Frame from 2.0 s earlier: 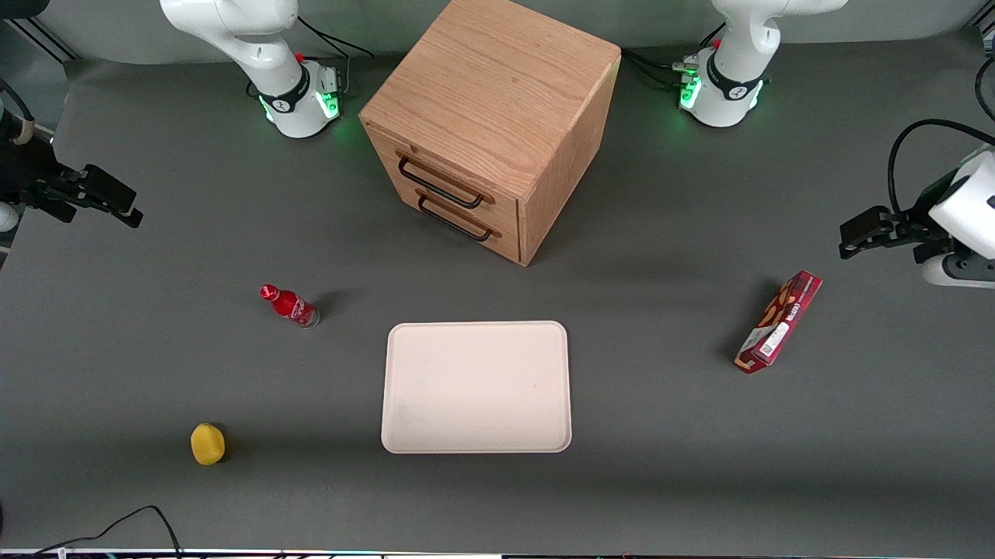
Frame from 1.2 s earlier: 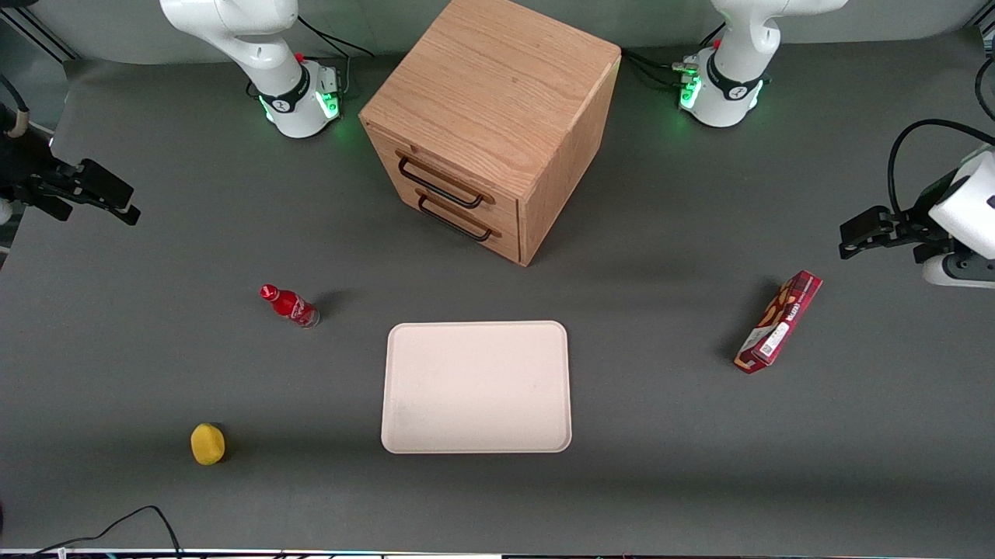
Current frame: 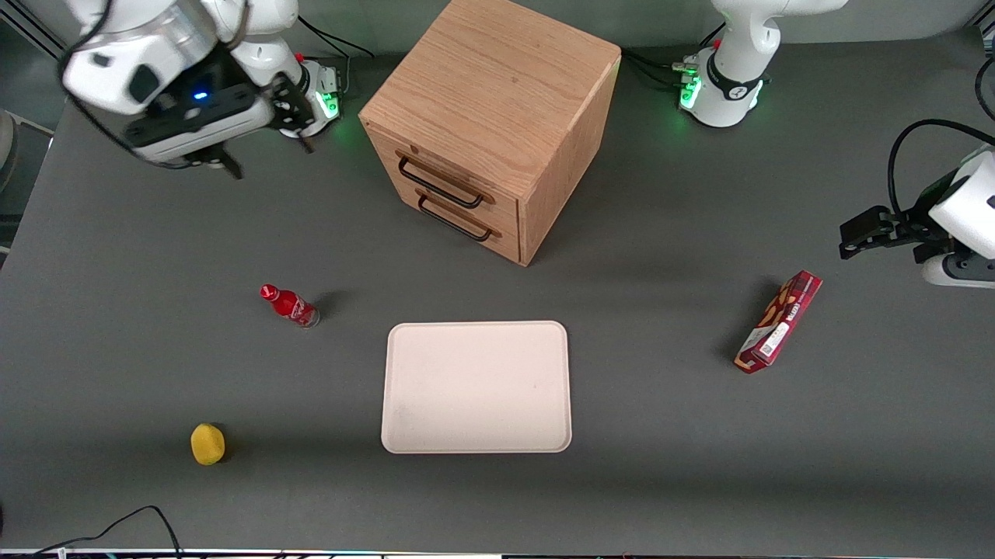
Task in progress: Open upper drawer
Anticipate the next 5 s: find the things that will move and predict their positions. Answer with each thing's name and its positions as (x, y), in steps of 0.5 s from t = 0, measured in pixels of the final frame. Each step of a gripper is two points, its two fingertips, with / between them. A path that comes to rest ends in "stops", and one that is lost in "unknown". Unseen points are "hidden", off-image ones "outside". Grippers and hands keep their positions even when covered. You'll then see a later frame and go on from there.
gripper: (242, 174)/(307, 150) (330, 189)/(369, 138) (369, 230)/(390, 176) (380, 230)/(403, 183) (399, 235)/(423, 192) (412, 224)/(436, 182) (416, 226)/(441, 185) (423, 225)/(447, 184) (421, 227)/(445, 187) (414, 232)/(439, 193) (406, 245)/(431, 207)

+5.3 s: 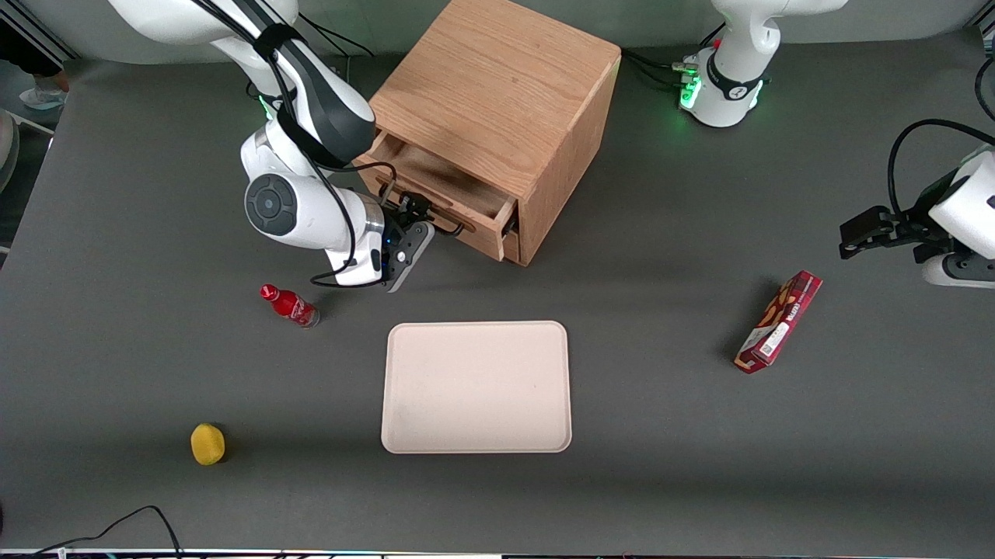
wooden upper drawer with black handle: (462, 155) (452, 169) (445, 182) (437, 193) (431, 201) (426, 208) (420, 216) (414, 226) stops
gripper: (404, 256)/(430, 218) (389, 274)/(416, 235) (380, 286)/(406, 247) (365, 297)/(391, 258) (365, 311)/(391, 271) (361, 321)/(387, 280) (348, 330)/(374, 289) (335, 341)/(360, 298) (321, 341)/(346, 297) (281, 321)/(317, 273) (150, 206)/(216, 177)

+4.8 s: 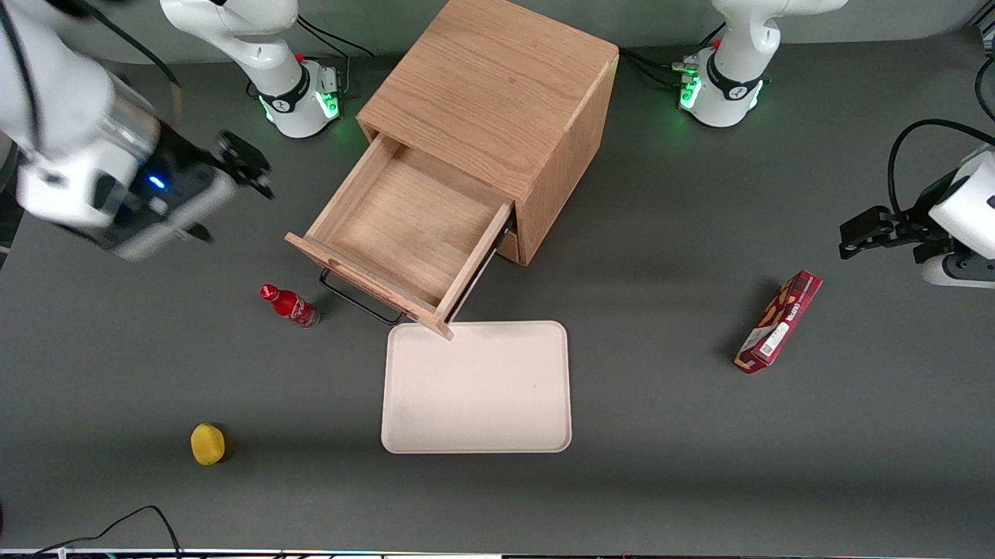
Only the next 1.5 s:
gripper: (210, 235)/(267, 196) (50, 212)/(121, 199) (92, 218)/(152, 217) (94, 187)/(153, 187)

